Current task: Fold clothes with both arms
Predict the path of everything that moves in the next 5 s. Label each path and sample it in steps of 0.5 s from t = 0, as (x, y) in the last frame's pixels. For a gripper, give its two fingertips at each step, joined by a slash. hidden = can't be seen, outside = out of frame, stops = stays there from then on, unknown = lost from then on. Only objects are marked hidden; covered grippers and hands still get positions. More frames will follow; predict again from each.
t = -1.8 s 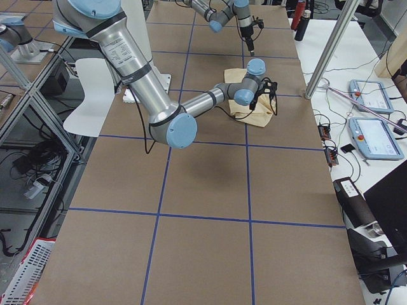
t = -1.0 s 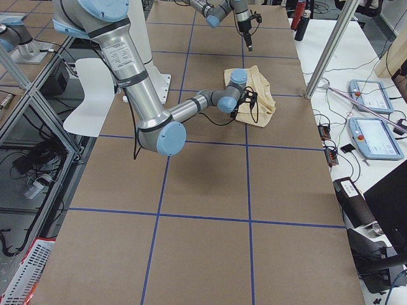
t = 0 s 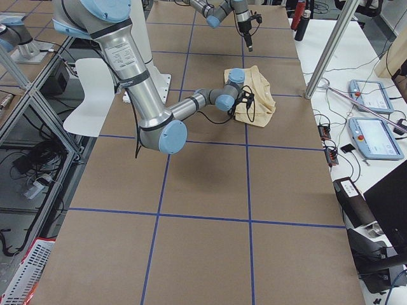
pale yellow shirt: (250, 97) (249, 97) (242, 95) (223, 92) (203, 88) stops
robot's left gripper: (249, 48)/(251, 52) (249, 48)/(251, 52) (249, 48)/(251, 52) (248, 48)/(251, 52) (248, 48)/(250, 52) (247, 48)/(249, 53) (240, 54)/(242, 58) (229, 60)/(230, 64) (227, 64)/(228, 68) (226, 66)/(227, 70) (225, 69)/(225, 72)
robot's right gripper: (234, 109)/(231, 116) (234, 111)/(233, 112) (221, 103)/(221, 104) (195, 88)/(195, 88) (177, 73)/(176, 73) (184, 69)/(180, 76) (211, 69)/(205, 82) (225, 71)/(220, 85) (228, 72)/(223, 85) stops

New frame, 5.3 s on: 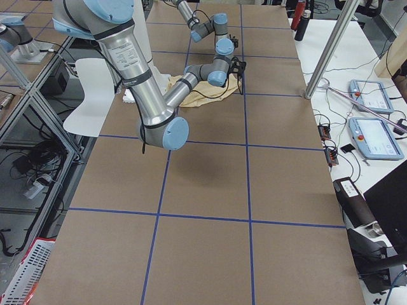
pale yellow shirt: (201, 88) (203, 88) (205, 88) (214, 88) (225, 87) (230, 87) (235, 86) (238, 85) stops
robot's left gripper: (225, 70)/(225, 71) (224, 70)/(224, 71) (229, 73)/(229, 73) (244, 74)/(244, 74) (256, 77)/(256, 77) (266, 72)/(266, 73) (273, 61)/(275, 64) (265, 45)/(268, 49) (262, 43)/(264, 46) stops
robot's right gripper: (229, 73)/(224, 86) (230, 73)/(224, 87) (231, 76)/(225, 89) (232, 80)/(227, 93) (234, 82)/(228, 95) (234, 82)/(229, 95) (234, 81)/(229, 94) (229, 84)/(229, 96) (219, 84)/(222, 93) (219, 88)/(223, 95) (218, 90)/(222, 97)

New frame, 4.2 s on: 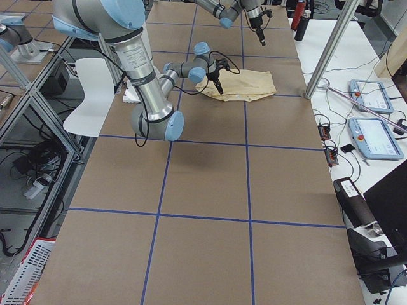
robot's right gripper: (219, 86)/(222, 94) (218, 88)/(222, 95) (218, 92)/(222, 98) (217, 94)/(221, 100) (220, 99)/(224, 105) (224, 100)/(228, 107) (234, 86)/(238, 92) (241, 85)/(243, 89) (241, 86)/(243, 89) stops

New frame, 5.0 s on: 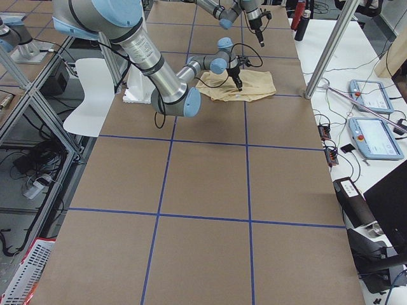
robot's right gripper: (239, 88)/(241, 91) (240, 90)/(240, 90) (240, 89)/(240, 89) (240, 92)/(240, 92) (241, 94)/(241, 94) (241, 98)/(241, 98) (242, 99)/(242, 99) (243, 96)/(246, 100) (248, 89)/(253, 97) (255, 86)/(260, 94) (256, 88)/(261, 95)

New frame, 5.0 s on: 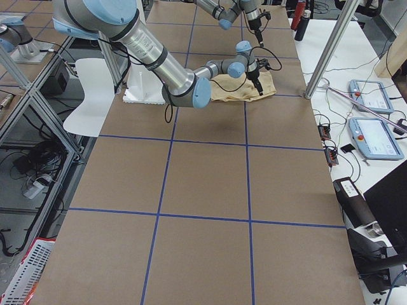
robot's right gripper: (256, 88)/(261, 95) (255, 89)/(260, 97) (254, 91)/(259, 98) (254, 92)/(259, 99) (257, 95)/(262, 102) (262, 103)/(268, 110) (268, 98)/(275, 106) (271, 89)/(278, 95) (268, 87)/(275, 93) (265, 90)/(272, 95) (267, 92)/(274, 97)

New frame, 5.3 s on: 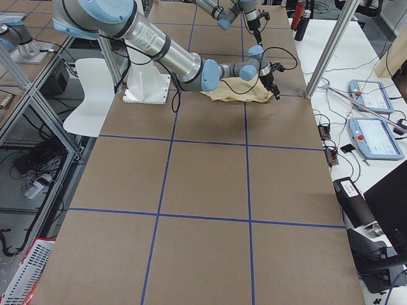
robot's left gripper: (259, 45)/(261, 48) (259, 45)/(261, 49) (256, 44)/(258, 47) (246, 44)/(249, 45) (227, 56)/(231, 58) (214, 65)/(218, 68) (211, 68)/(214, 71) (210, 70)/(213, 74) (210, 72)/(212, 74) (209, 73)/(209, 73) (209, 72)/(209, 72)
robot's right gripper: (271, 95)/(278, 100) (279, 96)/(286, 102) (276, 86)/(283, 94) (262, 81)/(266, 92) (247, 81)/(246, 93) (234, 77)/(231, 90) (233, 75)/(228, 88) (233, 75)/(228, 88) (233, 74)/(228, 87) (231, 75)/(226, 88) (220, 78)/(213, 89)

